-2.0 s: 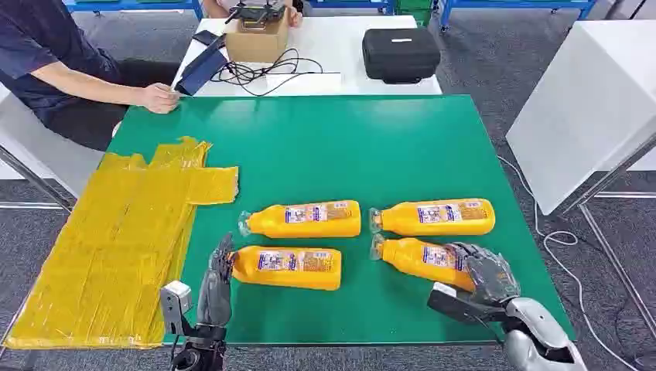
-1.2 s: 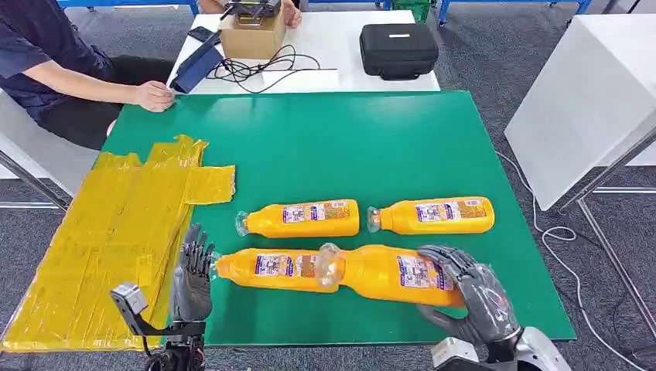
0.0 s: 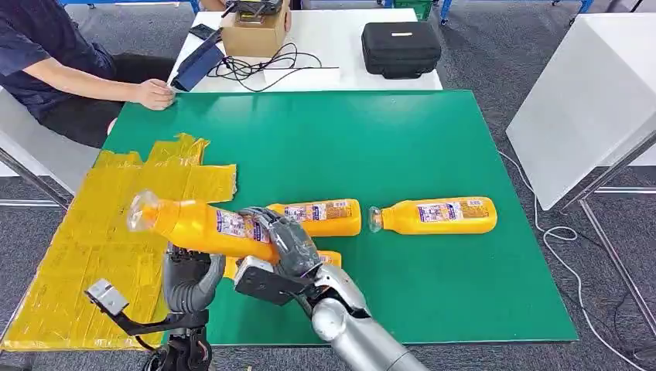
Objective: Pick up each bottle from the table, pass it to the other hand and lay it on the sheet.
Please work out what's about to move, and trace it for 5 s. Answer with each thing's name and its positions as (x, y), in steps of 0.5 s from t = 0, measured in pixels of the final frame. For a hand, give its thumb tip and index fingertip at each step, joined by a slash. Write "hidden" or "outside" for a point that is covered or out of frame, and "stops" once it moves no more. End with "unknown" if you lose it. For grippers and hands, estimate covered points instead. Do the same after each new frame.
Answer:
orange detergent bottle: (209, 230) (187, 257) (176, 267) (171, 264) (164, 260) (67, 253) (120, 220) (141, 237) stops
left robot hand: (219, 254)/(189, 207) (205, 267)/(180, 218) (192, 269)/(171, 224) (182, 264)/(163, 226) (171, 258)/(153, 228) (46, 275)/(50, 221) (146, 246)/(149, 196) (164, 258)/(164, 212) (165, 258)/(162, 206) (155, 254)/(154, 202) (131, 242)/(111, 204)
right robot hand: (242, 262)/(240, 212) (225, 286)/(212, 236) (221, 297)/(208, 240) (224, 300)/(221, 232) (228, 298)/(234, 223) (289, 270)/(280, 199) (318, 253)/(306, 188) (313, 259)/(298, 193) (299, 270)/(281, 208) (279, 287)/(273, 226) (287, 310)/(286, 248)

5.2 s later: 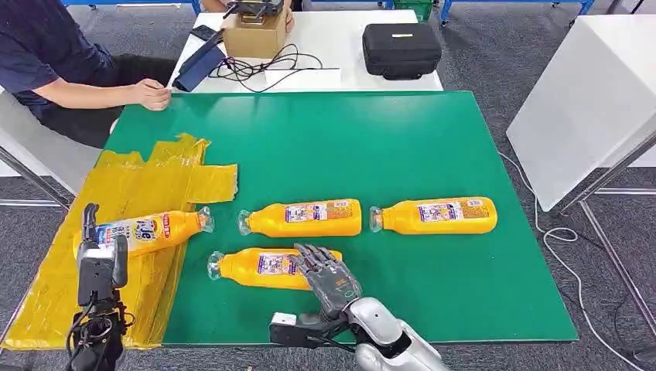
orange detergent bottle: (140, 235) (140, 235) (138, 224) (133, 173) (143, 126) (153, 79) (155, 69) stops
orange detergent bottle: (279, 269) (281, 258) (277, 257) (252, 260) (242, 240) (232, 221) (202, 236) (167, 260) (164, 267) (169, 272) (158, 267)
left robot hand: (121, 237)/(93, 205) (109, 236)/(80, 200) (101, 246)/(74, 206) (102, 253)/(96, 209) (153, 254)/(134, 209) (203, 254)/(173, 209) (200, 257)/(172, 213) (184, 261)/(161, 217) (180, 266)/(161, 226) (186, 269)/(166, 232) (180, 269)/(162, 228)
right robot hand: (290, 319)/(291, 256) (308, 296)/(297, 245) (310, 286)/(295, 240) (292, 288)/(279, 246) (283, 276)/(273, 232) (274, 263)/(268, 217) (248, 281)/(240, 230) (218, 306)/(206, 249) (221, 313)/(202, 254) (221, 320)/(206, 257) (246, 300)/(237, 237)
human hand: (165, 87)/(170, 94) (150, 121)/(152, 134) (125, 207)/(104, 235) (119, 159)/(104, 185) (133, 127)/(135, 151) (147, 94)/(165, 117) (147, 85)/(169, 107) stops

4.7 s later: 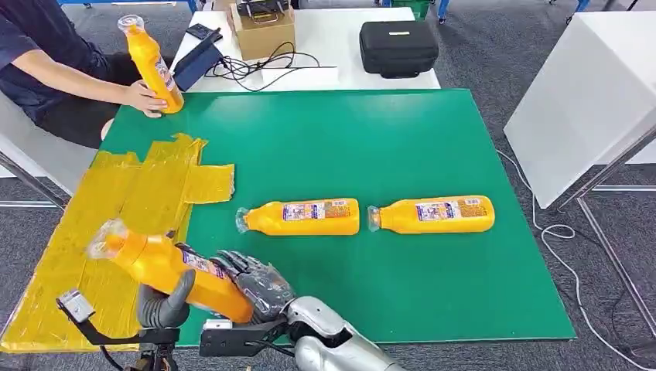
orange detergent bottle: (172, 274) (149, 263) (126, 252) (155, 253) (176, 238) stops
orange detergent bottle: (301, 218) (301, 218) (301, 218) (301, 218) (310, 210) (312, 208) (312, 208) (311, 209) (306, 210) (300, 207) (298, 189)
left robot hand: (191, 271)/(170, 234) (173, 268)/(157, 223) (156, 265)/(144, 213) (176, 268)/(178, 220) (187, 251)/(196, 207) (172, 229)/(178, 182) (151, 207)/(153, 156) (144, 203)/(149, 139) (132, 218)/(144, 143) (119, 234)/(146, 163) (133, 244)/(156, 187)
right robot hand: (221, 323)/(210, 258) (262, 286)/(254, 223) (302, 248)/(299, 187) (312, 230)/(307, 170) (299, 220)/(298, 163) (305, 221)/(311, 173) (318, 225)/(330, 188) (328, 228)/(338, 198) (327, 229)/(334, 202) (325, 227)/(331, 200) (328, 217)/(333, 188)
human hand: (145, 82)/(167, 101) (145, 82)/(168, 102) (145, 81)/(168, 102) (145, 81)/(169, 102) (154, 85)/(175, 106) (153, 83)/(174, 104) (150, 80)/(172, 101) (148, 80)/(171, 102) (147, 80)/(169, 102) (145, 76)/(164, 102) (135, 127)/(130, 145)

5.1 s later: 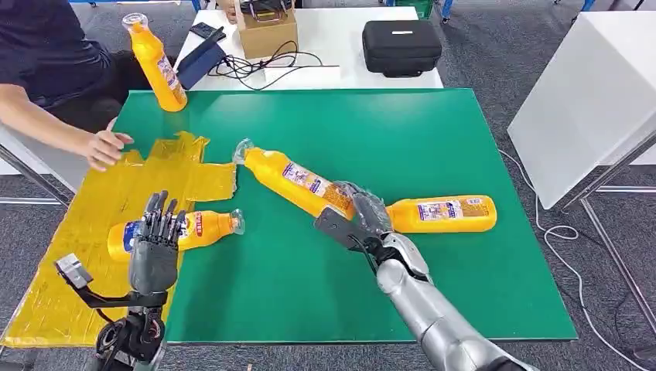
orange detergent bottle: (174, 233) (170, 231) (76, 146) (103, 111) (122, 94) (129, 90) (133, 88) (139, 86) stops
orange detergent bottle: (297, 184) (269, 172) (211, 199) (180, 216) (167, 226) (168, 227) (164, 224) (142, 219) (139, 222) (147, 240) (153, 250)
left robot hand: (137, 246)/(159, 192) (188, 241)/(173, 193) (206, 232)/(180, 189) (203, 232)/(183, 187) (199, 236)/(184, 196) (199, 235)/(184, 200) (198, 231)/(180, 196) (187, 227)/(151, 196) (174, 233)/(139, 205) (154, 258)/(160, 212) (159, 271)/(166, 224)
right robot hand: (329, 214)/(333, 184) (312, 215)/(313, 175) (261, 244)/(262, 195) (237, 264)/(235, 214) (226, 277)/(222, 226) (226, 278)/(223, 227) (236, 269)/(238, 215) (278, 235)/(294, 173) (324, 209)/(332, 154) (388, 185)/(383, 132) (390, 178)/(384, 126)
human hand: (132, 140)/(122, 156) (156, 207)/(138, 234) (70, 162)/(91, 187) (99, 136)/(122, 155) (116, 116)/(136, 136) (123, 110)/(141, 131) (127, 109)/(148, 130) (132, 112)/(153, 130) (136, 114)/(156, 135) stops

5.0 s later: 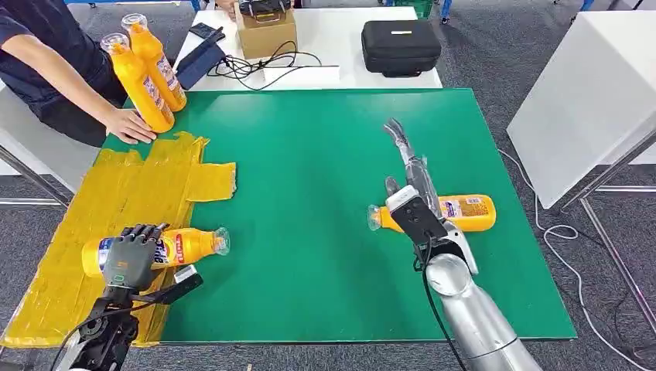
orange detergent bottle: (153, 250) (163, 234) (148, 237) (139, 240) (139, 241) (119, 181) (91, 85) (117, 63) stops
orange detergent bottle: (436, 214) (440, 215) (439, 215) (437, 214) (437, 214) (435, 214) (436, 214) (440, 214) (444, 215) (448, 217) (449, 218)
left robot hand: (159, 271)/(166, 224) (155, 266)/(156, 217) (97, 241)/(86, 192) (47, 240)/(35, 178) (33, 253)/(24, 183) (46, 246)/(36, 180) (43, 237)/(35, 166) (43, 236)/(38, 165) (40, 242)/(35, 170) (38, 248)/(34, 176) (41, 253)/(38, 183)
right robot hand: (390, 178)/(384, 126) (373, 185)/(370, 138) (436, 207)/(440, 152) (495, 246)/(494, 195) (496, 261)/(495, 211) (457, 238)/(470, 187) (424, 224)/(429, 185) (432, 229)/(435, 194) (438, 229)/(443, 192) (445, 230)/(450, 192) (451, 232)/(453, 198)
human hand: (136, 113)/(156, 135) (144, 112)/(163, 134) (140, 107)/(156, 132) (130, 113)/(138, 130) (133, 221)/(106, 249) (104, 165)/(87, 194) (94, 108)/(112, 126) (123, 93)/(135, 110) (121, 104)/(122, 126) (119, 114)/(112, 138) (119, 114)/(112, 138)

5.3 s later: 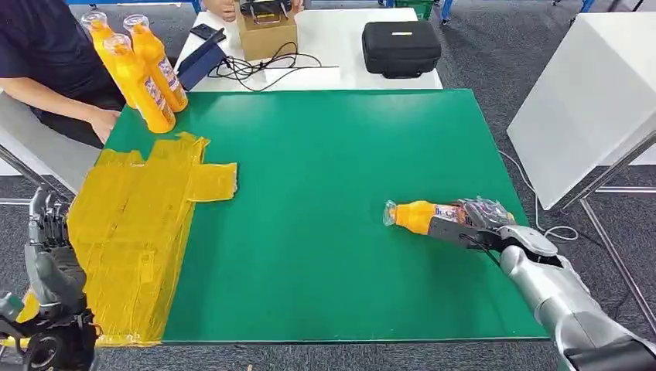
orange detergent bottle: (449, 219) (407, 204) (317, 185) (264, 171) (246, 191) (227, 211) (208, 232) (205, 229) (200, 228) (187, 229) (172, 231)
left robot hand: (43, 256)/(41, 188) (89, 256)/(102, 200) (199, 234)/(192, 181) (243, 222)/(224, 167) (238, 228)/(217, 173) (233, 234)/(209, 179) (228, 240)/(202, 184) (227, 236)/(201, 195) (223, 234)/(199, 196) (211, 232)/(182, 197) (197, 231)/(162, 198)
right robot hand: (454, 234)/(455, 202) (411, 232)/(416, 189) (323, 218)/(337, 172) (282, 210)/(293, 161) (267, 228)/(274, 178) (252, 246)/(255, 196) (237, 264)/(236, 213) (234, 264)/(232, 212) (232, 262)/(226, 209) (265, 247)/(267, 192) (306, 230)/(320, 170)

